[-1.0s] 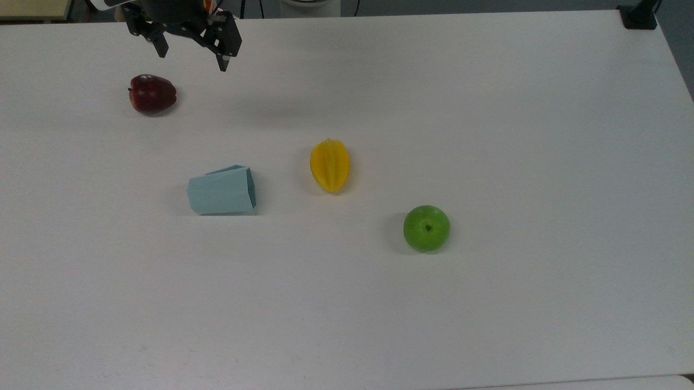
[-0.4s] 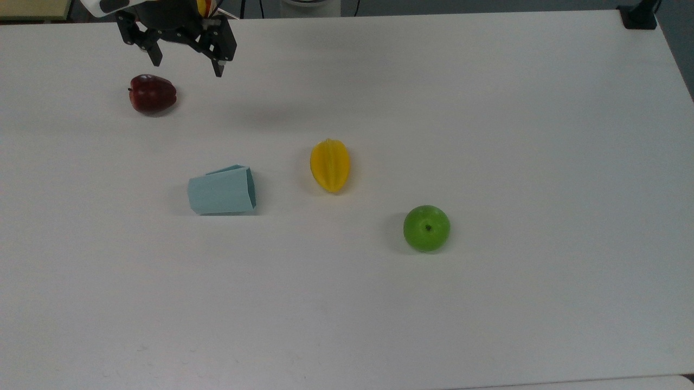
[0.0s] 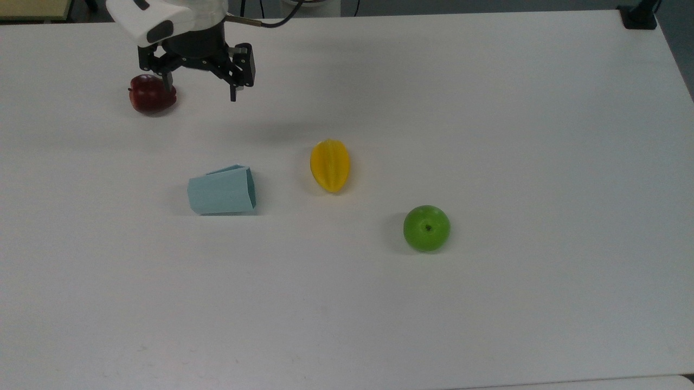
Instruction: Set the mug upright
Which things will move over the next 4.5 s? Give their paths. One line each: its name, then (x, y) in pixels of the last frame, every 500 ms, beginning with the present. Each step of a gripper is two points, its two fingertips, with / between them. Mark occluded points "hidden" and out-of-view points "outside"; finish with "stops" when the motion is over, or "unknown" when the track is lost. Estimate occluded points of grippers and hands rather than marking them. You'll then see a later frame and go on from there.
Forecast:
light blue mug: (222, 191) (222, 191) (222, 191) (221, 191) (212, 191) (213, 192) (263, 190) (281, 185) stops
gripper: (172, 87)/(230, 96) (180, 137)/(234, 150) (210, 158)/(257, 168) (219, 177)/(247, 183) (225, 180)/(232, 182) (219, 179)/(224, 181) (240, 171)/(242, 172) (258, 172)/(260, 173) (230, 168)/(265, 175) (197, 126)/(249, 137)

